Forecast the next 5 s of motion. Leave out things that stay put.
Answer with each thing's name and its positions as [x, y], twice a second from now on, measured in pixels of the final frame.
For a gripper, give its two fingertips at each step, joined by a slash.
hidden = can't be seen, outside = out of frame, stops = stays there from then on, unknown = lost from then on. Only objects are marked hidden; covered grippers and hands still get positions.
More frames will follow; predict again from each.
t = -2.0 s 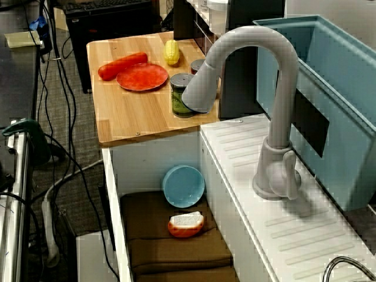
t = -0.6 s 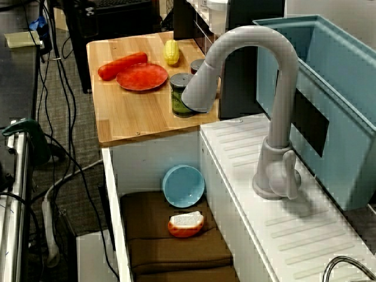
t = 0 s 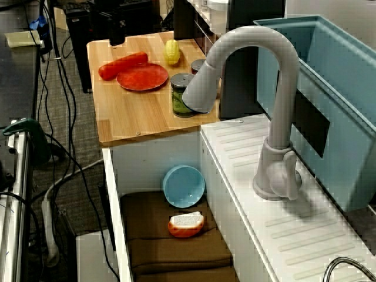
red toy sausage: [122, 65] [122, 65] [122, 65] [122, 65] [122, 65] [122, 65] [122, 65] [122, 59] [122, 49] [121, 43] [121, 41]
red plate: [142, 77] [142, 77] [142, 77] [142, 77] [142, 77] [141, 77] [141, 78] [142, 76] [140, 72] [139, 69] [138, 67]
black robot gripper: [100, 38]/[117, 45] [103, 48]/[119, 55] [105, 53]/[121, 60] [107, 60]/[124, 68] [109, 63]/[126, 71] [111, 65]/[125, 72] [112, 65]/[124, 71] [111, 59]/[124, 65] [110, 48]/[122, 55] [109, 43]/[122, 50] [109, 41]/[122, 48]

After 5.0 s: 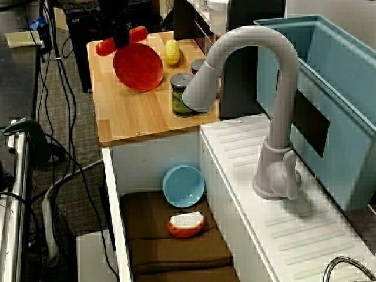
red toy sausage: [121, 41] [122, 42] [122, 42] [122, 38] [125, 40] [132, 47] [133, 52] [132, 61] [132, 72] [131, 76] [131, 76]
red plate: [138, 67] [137, 72] [138, 78] stops
black robot gripper: [109, 41]/[122, 48] [110, 41]/[122, 48] [110, 42]/[122, 48] [109, 38]/[122, 44] [113, 40]/[125, 46] [119, 47]/[132, 53] [120, 52]/[133, 58] [119, 59]/[132, 67] [118, 63]/[134, 70] [118, 64]/[135, 71] [130, 52]/[145, 61]

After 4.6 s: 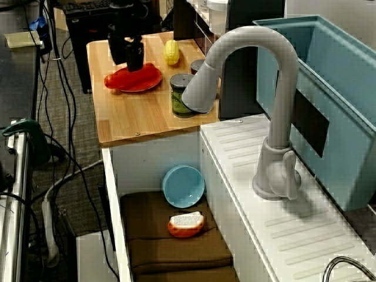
black robot gripper: [119, 63]/[135, 71] [132, 50]/[147, 59] [144, 49]/[157, 60] [153, 59]/[162, 66] [158, 68]/[162, 71] [160, 72]/[163, 76] [162, 79]/[165, 83] [161, 84]/[164, 89] [158, 89]/[161, 94] [154, 93]/[157, 98] [151, 99]/[153, 104]

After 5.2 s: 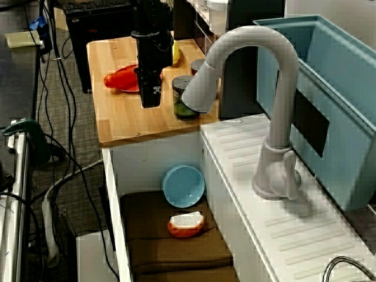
black robot gripper: [149, 102]/[152, 107] [158, 107]/[161, 112] [171, 107]/[174, 112] [174, 102]/[177, 106] [172, 86]/[176, 89] [172, 74]/[177, 76] [173, 68]/[179, 68] [176, 64]/[182, 63] [176, 66]/[182, 66] [179, 66]/[184, 64] [181, 64]/[187, 63]

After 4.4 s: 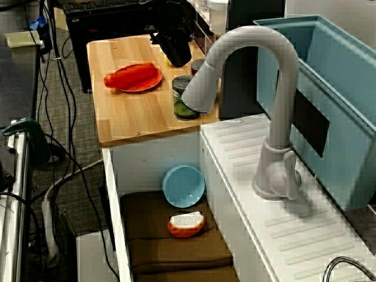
green can: [185, 98] [185, 98] [185, 98] [185, 98] [185, 98] [185, 98] [182, 100] [175, 107] [169, 113] [184, 183] [187, 197]
black robot gripper: [178, 66]/[184, 65] [181, 65]/[187, 64] [184, 64]/[189, 62] [186, 62]/[192, 61] [188, 65]/[194, 64] [190, 69]/[196, 68] [188, 77]/[194, 75] [182, 84]/[188, 84] [176, 92]/[182, 92] [170, 98]/[176, 97] [167, 89]/[174, 88]

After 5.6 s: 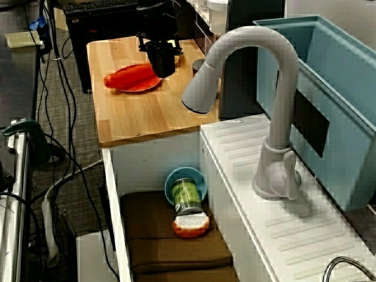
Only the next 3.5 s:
black robot gripper: [161, 76]/[167, 76] [153, 72]/[168, 78] [152, 71]/[167, 82] [151, 74]/[167, 83] [145, 78]/[163, 83] [144, 81]/[162, 85] [144, 85]/[163, 88] [145, 89]/[164, 91]

